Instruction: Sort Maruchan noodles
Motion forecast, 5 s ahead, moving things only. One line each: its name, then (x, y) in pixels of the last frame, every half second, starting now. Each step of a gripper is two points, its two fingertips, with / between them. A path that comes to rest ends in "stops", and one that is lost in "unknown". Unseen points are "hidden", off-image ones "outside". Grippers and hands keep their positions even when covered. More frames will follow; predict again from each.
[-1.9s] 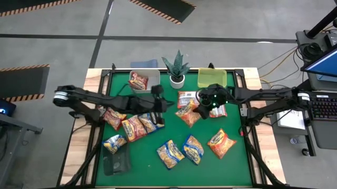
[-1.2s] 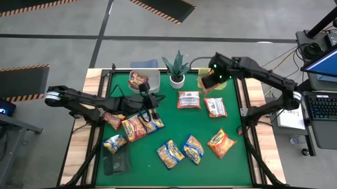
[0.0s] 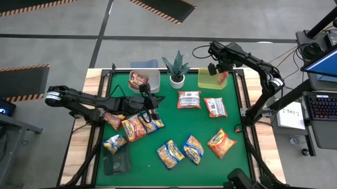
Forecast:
orange Maruchan noodle packet: (189, 100) (189, 100) (189, 100) (189, 100) (189, 100) (189, 100) (189, 100) (189, 100) (189, 100) (188, 101) (187, 107)
robot's left gripper: (165, 96)/(165, 96) (165, 96)/(165, 96) (165, 96)/(165, 96) (165, 96)/(165, 96) (165, 96)/(165, 96) (165, 96)/(165, 96) (169, 102)/(169, 102) (184, 102)/(184, 102) (186, 100)/(186, 100) (182, 107)/(182, 107) (179, 118)/(179, 118)
robot's right gripper: (223, 71)/(225, 71) (221, 74)/(223, 74) (220, 76)/(224, 74) (222, 78)/(227, 76) (223, 73)/(228, 70) (216, 77)/(221, 74) (204, 100)/(207, 97) (204, 104)/(208, 101) (205, 104)/(208, 101) (205, 104)/(209, 102) (202, 107)/(206, 104)

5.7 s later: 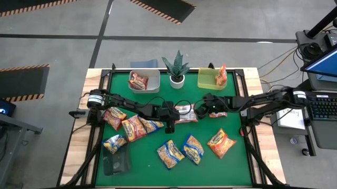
orange Maruchan noodle packet: (221, 76) (221, 76) (221, 76) (221, 76) (221, 76) (221, 76) (221, 76) (216, 79) stops
orange Maruchan noodle packet: (185, 114) (184, 114) (184, 114) (183, 113) (189, 110) (195, 114) (201, 109) (201, 109) (200, 111) stops
orange noodle packet with white label: (215, 107) (213, 107) (211, 108) stops
robot's left gripper: (177, 118)/(177, 118) (175, 117)/(175, 117) (175, 117)/(175, 117) (175, 117)/(175, 117) (179, 114)/(179, 114) (182, 117)/(182, 117) (183, 112)/(183, 117) (186, 111)/(186, 117) (191, 112)/(189, 118) (197, 114)/(195, 119) (197, 116)/(196, 117)
robot's right gripper: (194, 110)/(200, 106) (189, 112)/(195, 107) (183, 115)/(187, 110) (185, 113)/(186, 111) (190, 112)/(191, 109) (200, 118)/(200, 114) (204, 113)/(202, 113) (204, 115)/(203, 116) (204, 116)/(202, 117) stops

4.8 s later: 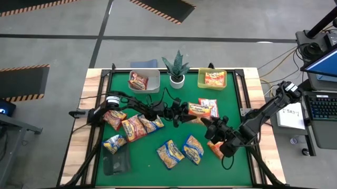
orange Maruchan noodle packet: (200, 113) (200, 113) (199, 111) (196, 109) (190, 104) (188, 102) (189, 101) (190, 101) (188, 99) (189, 102) (188, 104)
robot's left gripper: (197, 115)/(196, 117) (196, 116)/(195, 117) (195, 113)/(194, 114) (193, 109)/(192, 110) (183, 106)/(181, 108) (185, 105)/(184, 107) (187, 104)/(186, 106) (187, 104)/(187, 107) (188, 103)/(187, 105) (188, 105)/(187, 108) (188, 107)/(188, 109)
robot's right gripper: (204, 117)/(201, 118) (205, 116)/(201, 117) (207, 111)/(205, 111) (216, 99)/(221, 93) (215, 105)/(219, 98) (212, 113)/(215, 107) (209, 109)/(211, 104) (204, 108)/(205, 103) (197, 105)/(200, 100) (200, 104)/(201, 98) (195, 108)/(197, 102)

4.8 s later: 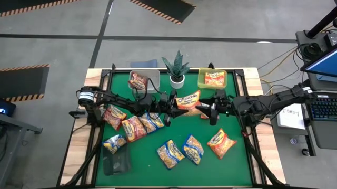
orange Maruchan noodle packet: (189, 103) (188, 104) (189, 105) (189, 107) (189, 109) (189, 108) (190, 106) (196, 93) (201, 81) (210, 73) (211, 71)
robot's left gripper: (188, 106)/(188, 108) (188, 107)/(188, 110) (187, 112)/(186, 114) (187, 113)/(186, 116) (187, 112)/(186, 115) (187, 113)/(186, 116) (187, 110)/(185, 117) (184, 100)/(180, 109) (170, 84)/(171, 94) (166, 82)/(169, 90) (166, 83)/(169, 91)
robot's right gripper: (195, 108)/(197, 102) (194, 107)/(196, 103) (201, 106)/(202, 104) (204, 115)/(204, 108) (195, 120)/(195, 109) (194, 115)/(194, 110) (194, 114)/(195, 110) (196, 108)/(196, 105) (205, 87)/(207, 85) (213, 74)/(216, 73) (213, 71)/(216, 71)

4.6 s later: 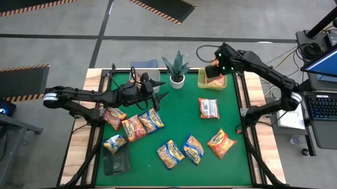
orange Maruchan noodle packet: (212, 72) (211, 71) (206, 74) stops
robot's left gripper: (166, 83)/(169, 90) (166, 83)/(169, 91) (166, 83)/(169, 91) (166, 83)/(169, 91) (166, 83)/(169, 91) (164, 92)/(167, 100) (161, 114)/(163, 121) (151, 114)/(153, 121) (149, 109)/(151, 115) (147, 111)/(149, 116) (147, 110)/(149, 118)
robot's right gripper: (213, 72)/(216, 72) (210, 71)/(213, 71) (205, 76)/(208, 75) (198, 73)/(204, 74) (196, 75)/(202, 75) (201, 74)/(208, 72) (210, 85)/(215, 81) (205, 100)/(206, 94) (204, 106)/(204, 100) stops

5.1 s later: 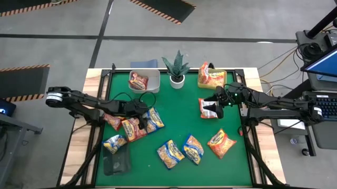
blue Maruchan noodle packet: (152, 120) (155, 119) (159, 120) stops
robot's left gripper: (147, 111)/(150, 119) (149, 113)/(151, 116) (156, 114)/(156, 114) (156, 123)/(156, 123) (160, 122)/(162, 127) (158, 119)/(162, 129) (162, 118)/(164, 128) (158, 112)/(161, 120) (154, 108)/(157, 114) (157, 111)/(160, 118) (159, 115)/(160, 117)

